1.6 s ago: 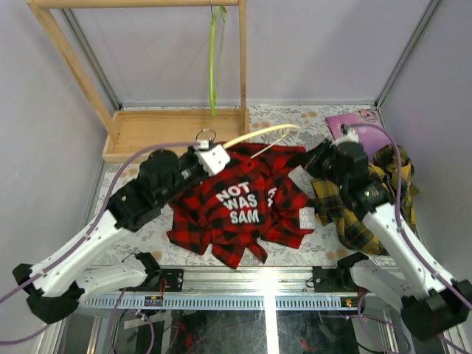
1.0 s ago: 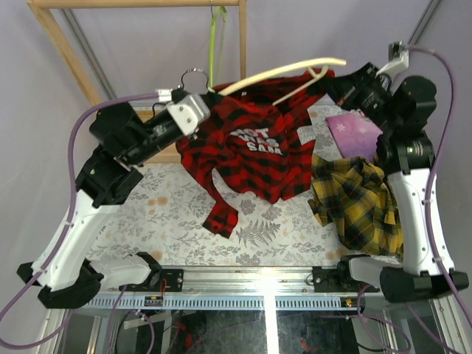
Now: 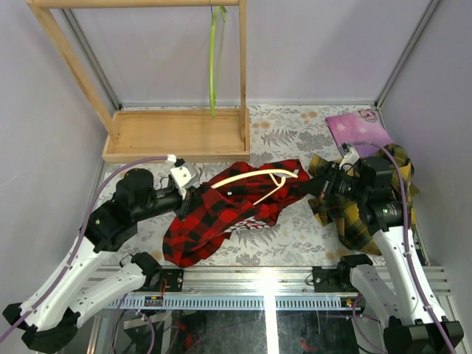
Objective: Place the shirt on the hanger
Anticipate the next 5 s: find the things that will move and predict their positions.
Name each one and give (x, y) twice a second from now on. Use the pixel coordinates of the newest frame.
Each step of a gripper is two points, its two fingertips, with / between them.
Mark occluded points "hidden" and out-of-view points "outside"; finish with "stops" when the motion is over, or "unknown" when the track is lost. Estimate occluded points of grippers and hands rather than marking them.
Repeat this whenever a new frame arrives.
red and black plaid shirt: (230, 207) (229, 207) (228, 206) (231, 201) (234, 197) (237, 196) (241, 196) (246, 202) (250, 208) (256, 211) (259, 212)
cream hanger with metal hook: (225, 198) (225, 196) (225, 194) (229, 187) (234, 182) (233, 176) (235, 174) (244, 186) (252, 197) (263, 203) (268, 206)
robot's left gripper: (208, 196)/(209, 197) (206, 195)/(207, 196) (206, 190)/(207, 191) (207, 180)/(208, 181) (214, 180)/(215, 181) (219, 180)/(219, 181) (207, 163)/(208, 164) (215, 172)/(216, 173) (241, 191)/(242, 192) (252, 197)/(252, 198) (257, 199)/(257, 200)
robot's right gripper: (300, 186)/(300, 186) (300, 184)/(300, 184) (300, 167)/(300, 167) (305, 158)/(305, 158) (305, 148)/(305, 148) (274, 155)/(274, 155) (274, 194)/(278, 192) (293, 185)/(305, 176) (271, 167)/(278, 161) (261, 175)/(266, 170) (258, 177)/(259, 175)

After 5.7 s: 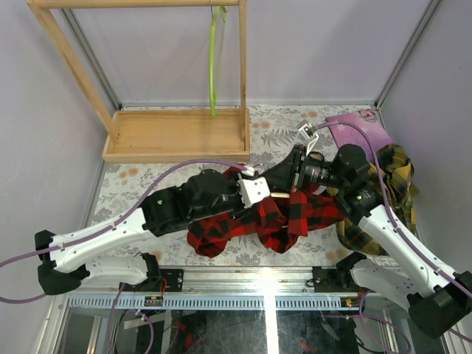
red and black plaid shirt: (262, 212) (272, 205) (285, 195) (286, 195) (282, 199) (280, 201) (278, 203) (280, 210) (278, 216) (276, 218) (268, 220)
cream hanger with metal hook: (271, 202) (282, 190) (295, 175) (294, 173) (302, 180) (305, 184) (303, 186) (295, 188) (291, 194) (290, 202) (276, 206)
robot's left gripper: (254, 187)/(260, 201) (217, 174)/(233, 201) (191, 178)/(212, 197) (195, 171)/(210, 179) (174, 166)/(174, 166) (156, 163)/(156, 163) (143, 167)/(151, 167) (162, 161)/(185, 179) (237, 182)/(243, 200) (247, 198)/(249, 208) (252, 205)/(253, 207)
robot's right gripper: (259, 178)/(259, 178) (274, 166)/(274, 166) (303, 140)/(303, 140) (300, 139)/(300, 139) (307, 143)/(307, 143) (310, 152)/(310, 152) (311, 154)/(311, 154) (299, 158)/(299, 158) (289, 168)/(289, 168) (289, 177)/(289, 177) (289, 184)/(289, 183)

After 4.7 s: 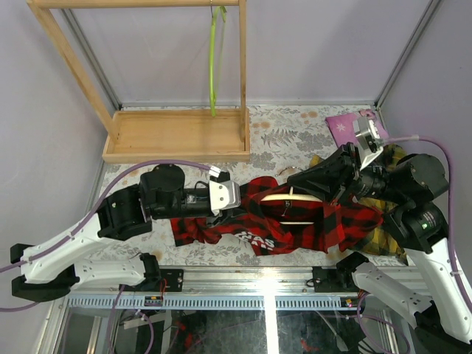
red and black plaid shirt: (275, 218) (265, 221) (255, 223) (248, 225) (251, 225) (252, 224) (250, 218) (251, 196) (279, 138) (278, 164) (269, 192)
cream hanger with metal hook: (289, 204) (269, 207) (250, 211) (238, 209) (246, 209) (248, 207) (251, 198) (258, 166) (296, 94) (282, 115) (258, 144)
robot's left gripper: (250, 200)/(251, 210) (250, 206)/(250, 208) (215, 212)/(215, 214) (205, 214)/(205, 215) (213, 212)/(214, 214) (214, 210)/(215, 212) (214, 202)/(215, 206) (186, 172)/(199, 200) (168, 166)/(185, 191) (177, 171)/(197, 193) (162, 169)/(183, 185)
robot's right gripper: (288, 180)/(288, 180) (290, 189)/(290, 178) (300, 202)/(305, 184) (293, 206)/(298, 186) (284, 207)/(287, 188) (281, 211)/(282, 197) (284, 211)/(283, 207) (296, 185)/(297, 180) (337, 123)/(340, 118) (301, 147)/(303, 144) (288, 164)/(290, 162)

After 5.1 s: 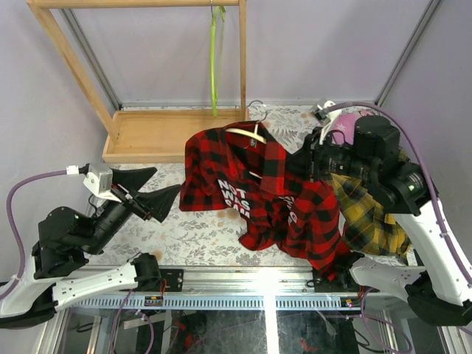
red and black plaid shirt: (266, 195) (232, 183) (197, 172) (176, 155) (189, 128) (197, 125) (200, 129) stops
cream hanger with metal hook: (252, 148) (209, 126) (167, 103) (146, 76) (178, 42) (188, 38) (191, 42) (192, 46) stops
green plastic hanger: (215, 53) (215, 53) (215, 53) (215, 53) (219, 52) (225, 50) (224, 51) (220, 55) (220, 56) (225, 53) (226, 53)
robot's left gripper: (158, 170)/(179, 185) (147, 183)/(170, 194) (120, 192)/(140, 201) (123, 198)/(142, 207) (125, 201)/(144, 209) (125, 201)/(144, 209) (126, 201)/(144, 208) (149, 199)/(172, 206) (181, 214)/(208, 215) (180, 206)/(210, 205) (174, 127)/(207, 118)
robot's right gripper: (279, 167)/(281, 164) (234, 169)/(237, 166) (170, 131)/(173, 129) (158, 101)/(161, 99) (185, 61)/(189, 61) (189, 54)/(193, 54) (185, 58)/(200, 56) (200, 76)/(222, 68) (266, 137)/(288, 131) (271, 197)/(298, 196) (276, 211)/(301, 209)

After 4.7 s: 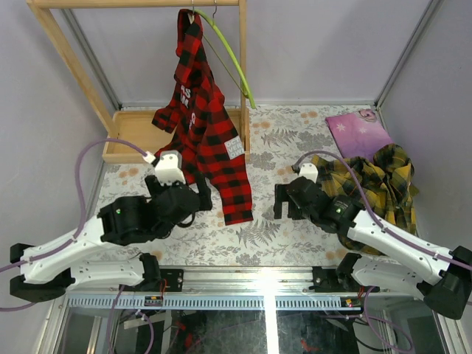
red and black plaid shirt: (202, 132) (202, 132) (202, 132) (190, 126) (167, 118) (138, 122) (134, 119) (134, 119) (134, 119) (134, 119) (133, 113)
cream hanger with metal hook: (192, 46) (192, 46) (192, 46) (175, 45) (122, 45) (88, 48) stops
green plastic hanger: (226, 53) (226, 53) (225, 54) (223, 57) (213, 52) (210, 51) (211, 48) (208, 50) (210, 52) (215, 53) (218, 56)
robot's left gripper: (180, 192)/(210, 190) (173, 101)/(207, 91) (176, 79)/(202, 73) (169, 73)/(170, 73) (120, 72)/(121, 71) (88, 87)/(116, 74) (81, 122)/(110, 104) (112, 163)/(140, 150) (134, 193)/(154, 176) (145, 190)/(162, 174) (141, 152)/(153, 142)
robot's right gripper: (274, 208)/(300, 206) (276, 213)/(301, 210) (275, 218)/(300, 215) (270, 220)/(294, 217) (267, 225)/(290, 222) (267, 224)/(290, 222) (271, 222)/(294, 220) (279, 209)/(303, 208) (275, 212)/(298, 213) (271, 217)/(292, 217) (272, 217)/(293, 217)

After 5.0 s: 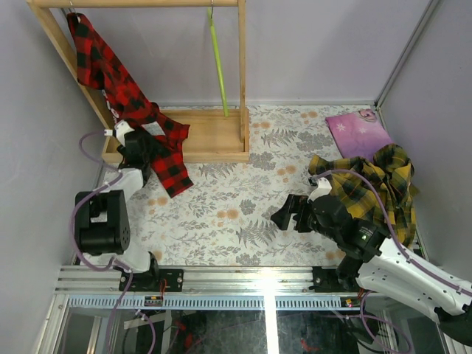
red and black plaid shirt: (133, 113) (130, 101) (130, 96) (128, 97) (125, 98) (125, 98) (124, 98) (123, 98) (117, 97) (109, 94) (114, 96)
cream hanger with metal hook: (90, 48) (90, 46) (90, 45) (90, 46) (90, 47) (90, 47) (90, 47) (89, 47) (84, 43) (80, 39) (82, 39)
robot's left gripper: (141, 152)/(153, 142) (140, 110)/(156, 99) (143, 97)/(159, 87) (144, 125)/(160, 112) (137, 157)/(150, 139) (144, 167)/(155, 148) (167, 156)/(188, 142) (128, 114)/(153, 95) (64, 139)/(84, 115) (48, 156)/(60, 128) (77, 163)/(93, 138)
robot's right gripper: (272, 217)/(293, 217) (270, 221)/(293, 219) (269, 222)/(292, 220) (271, 220)/(293, 218) (271, 219)/(293, 218) (273, 220)/(296, 219) (279, 216)/(303, 214) (280, 215)/(302, 214) (277, 218)/(300, 217) (274, 220)/(296, 219) (279, 217)/(302, 214)

